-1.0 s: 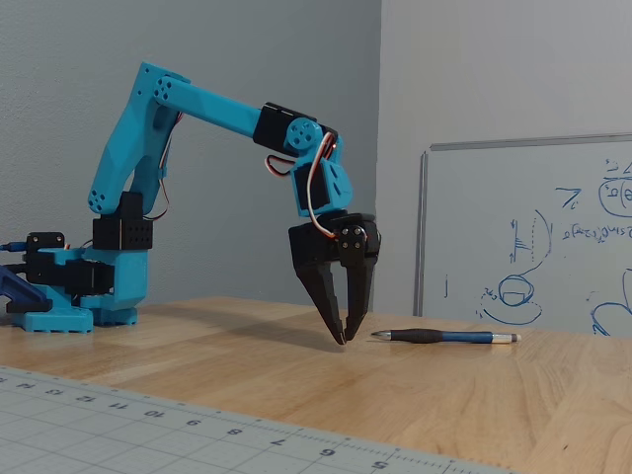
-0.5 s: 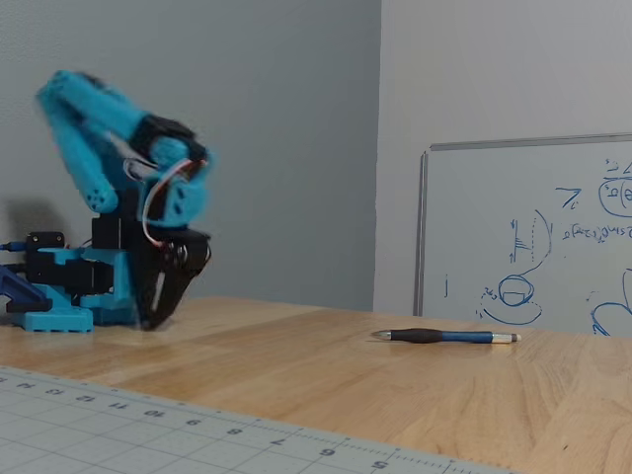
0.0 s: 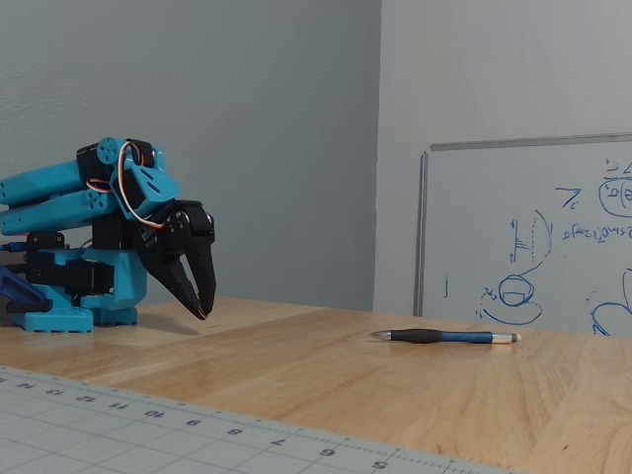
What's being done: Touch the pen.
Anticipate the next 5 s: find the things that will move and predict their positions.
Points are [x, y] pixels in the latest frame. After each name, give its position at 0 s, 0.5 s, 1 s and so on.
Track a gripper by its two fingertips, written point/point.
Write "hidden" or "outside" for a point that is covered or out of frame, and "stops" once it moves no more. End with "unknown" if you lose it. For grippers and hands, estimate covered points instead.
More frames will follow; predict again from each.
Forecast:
black robot gripper: [202, 319]/[207, 314] [220, 267]/[225, 261] [279, 249]/[284, 243] [333, 257]/[340, 252] [366, 290]/[372, 286] [377, 304]/[384, 299] [390, 318]/[397, 314] [390, 323]/[396, 318] [388, 331]/[394, 325] stops

